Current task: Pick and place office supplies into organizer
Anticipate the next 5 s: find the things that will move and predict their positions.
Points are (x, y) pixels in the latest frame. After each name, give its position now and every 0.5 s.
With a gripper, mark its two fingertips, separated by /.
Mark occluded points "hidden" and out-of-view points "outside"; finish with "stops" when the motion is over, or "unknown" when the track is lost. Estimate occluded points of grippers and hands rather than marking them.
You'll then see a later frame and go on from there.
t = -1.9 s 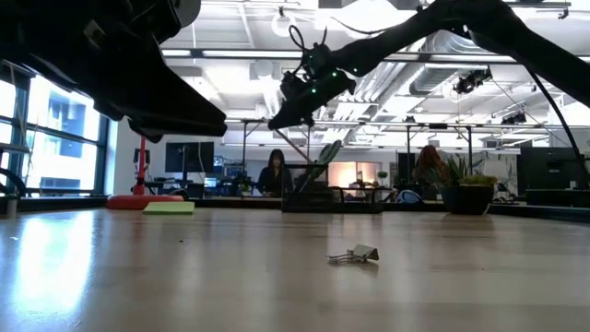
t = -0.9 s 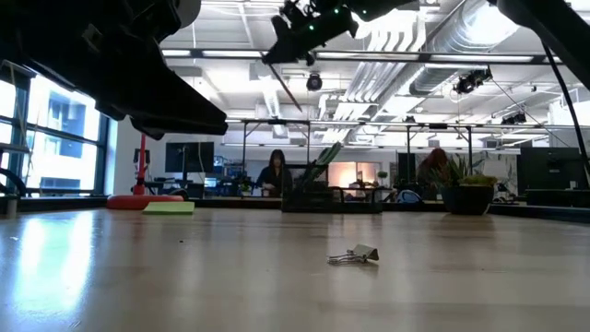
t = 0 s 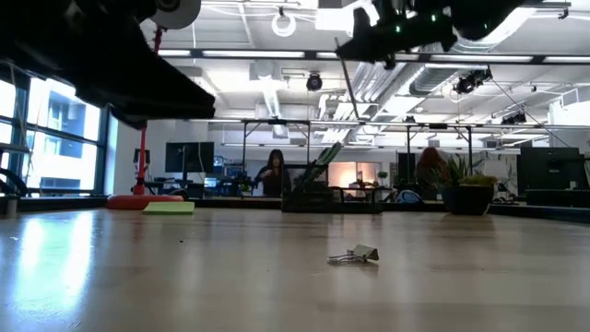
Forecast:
red pencil: (348, 78) (313, 113) (296, 131) (294, 148) (292, 161) (290, 172) stops
robot's left gripper: (214, 113)/(212, 105) (237, 106)/(238, 100) (230, 124)/(229, 120) (228, 127)/(227, 122) (227, 128)/(226, 123) (226, 132)/(224, 127) (236, 108)/(236, 100) (252, 81)/(252, 71) (248, 92)/(248, 84) stops
robot's right gripper: (335, 52)/(335, 52) (313, 77)/(313, 78) (289, 107)/(289, 107) (287, 120)/(289, 121) (282, 115)/(287, 121) (317, 114)/(316, 120) (356, 116)/(348, 123) (386, 160)/(362, 168) (362, 221)/(333, 219) (377, 236)/(352, 233) (374, 235)/(351, 231)

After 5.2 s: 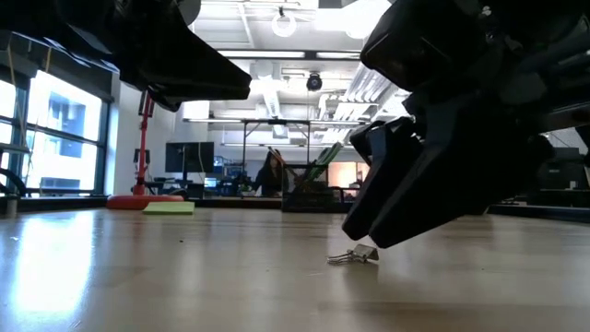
metal binder clip: (357, 255) (357, 255) (355, 255) (329, 193) (309, 157) (311, 168) (302, 179) (301, 178) hidden hidden hidden
robot's left gripper: (249, 91)/(248, 82) (249, 91)/(248, 82) (249, 91)/(248, 83) (248, 92)/(248, 84) (248, 94)/(247, 86) (248, 95)/(248, 89) (247, 96)/(246, 91) (245, 100)/(245, 94) (245, 100)/(245, 95) (245, 102)/(244, 97) (233, 126)/(233, 124)
robot's right gripper: (375, 236)/(352, 232) (374, 265)/(350, 257) (370, 268)/(360, 263) (333, 189)/(327, 186) (300, 157)/(300, 155) (312, 163)/(313, 162) (305, 177)/(306, 176) (298, 175)/(301, 174) (301, 185)/(306, 183) (288, 186)/(292, 184) (308, 143)/(311, 145)

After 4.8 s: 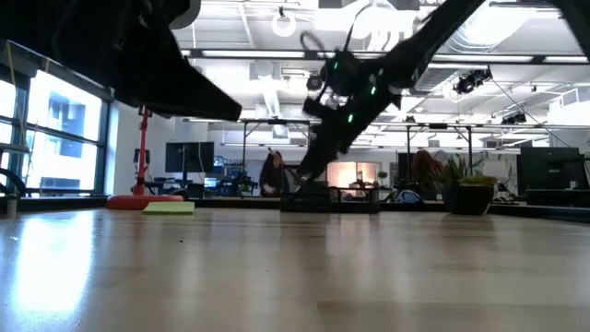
robot's left gripper: (240, 113)/(239, 110) (224, 143)/(224, 140) (206, 187)/(208, 189) (180, 151)/(177, 156) (178, 187)/(170, 194) (171, 207)/(167, 212) (174, 213)/(174, 214) (183, 197)/(182, 197) (175, 191)/(174, 191) (166, 213)/(165, 214) (175, 207)/(174, 208)
robot's right gripper: (295, 177)/(299, 177) (342, 142)/(345, 146) (399, 119)/(397, 125) (416, 135)/(411, 138) (417, 136)/(413, 138) (421, 142)/(416, 144) (420, 142)/(416, 144) (421, 143)/(416, 146) stops

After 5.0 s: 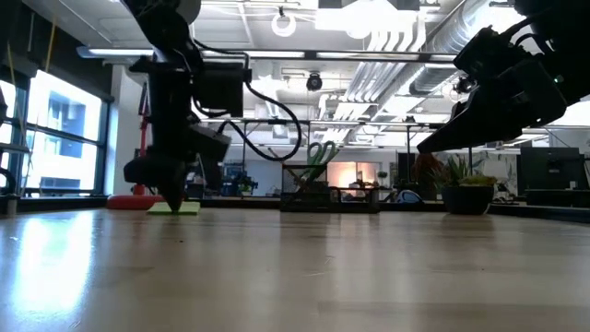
green sticky note pad: (174, 208) (189, 208) (195, 208) (197, 211) (223, 215) (266, 219) (268, 219) (267, 219) (264, 219) (258, 218) (255, 217)
robot's left gripper: (175, 207)/(174, 208) (201, 222)/(201, 222) (186, 200)/(186, 201) (203, 212)/(203, 212) (250, 206)/(249, 205) (232, 180)/(231, 181) (226, 218)/(225, 218) (246, 211)/(245, 211) (260, 207)/(259, 207) (252, 204)/(251, 205) (226, 205)/(225, 206)
robot's right gripper: (422, 147)/(418, 149) (424, 149)/(419, 151) (423, 149)/(419, 152) (425, 153)/(421, 156) (424, 153)/(420, 153) (392, 151)/(384, 148) (316, 216)/(309, 197) (312, 225)/(302, 208) (301, 215)/(292, 198) (301, 222)/(290, 205) (298, 223)/(288, 208)

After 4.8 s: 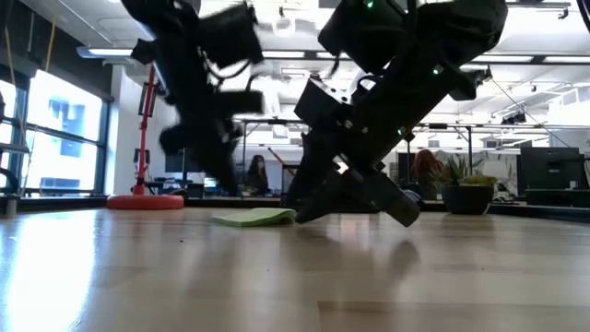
green sticky note pad: (255, 217) (255, 217) (255, 217) (254, 218) (253, 214) (254, 210) (327, 179) (350, 160) (351, 177) (351, 194) (352, 199)
robot's left gripper: (242, 194)/(241, 195) (236, 211)/(235, 212) (241, 209)/(241, 209) (247, 221)/(246, 221) (246, 222)/(245, 222) (240, 219)/(239, 219) (239, 121)/(239, 121) (259, 65)/(258, 64) (253, 69)/(252, 67) stops
robot's right gripper: (296, 219)/(287, 203) (291, 217)/(283, 202) (288, 217)/(279, 203) (284, 230)/(275, 214) (279, 219)/(273, 208) (282, 212)/(281, 212) (337, 173)/(337, 173) (356, 137)/(356, 137) (355, 172)/(355, 172) (359, 192)/(359, 191) (361, 199)/(358, 194)

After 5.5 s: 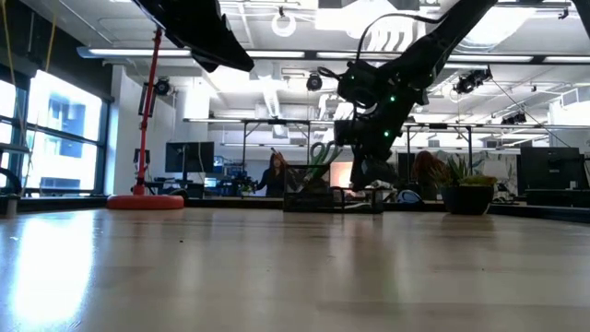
robot's left gripper: (252, 67)/(251, 66) (252, 67)/(251, 65) (254, 64)/(254, 63) (253, 66)/(252, 65) (251, 69)/(250, 68) (246, 36)/(244, 34) (222, 25)/(221, 23) (185, 27)/(184, 25) (176, 48)/(175, 47) (164, 78)/(164, 78) (150, 56)/(150, 56)
robot's right gripper: (355, 192)/(353, 183) (346, 196)/(346, 193) (338, 212)/(338, 209) (330, 208)/(330, 207) (323, 173)/(323, 173) (367, 93)/(367, 93) (433, 69)/(433, 69) (465, 50)/(465, 50) (462, 71)/(462, 71) (459, 80)/(459, 80) (460, 74)/(460, 74)

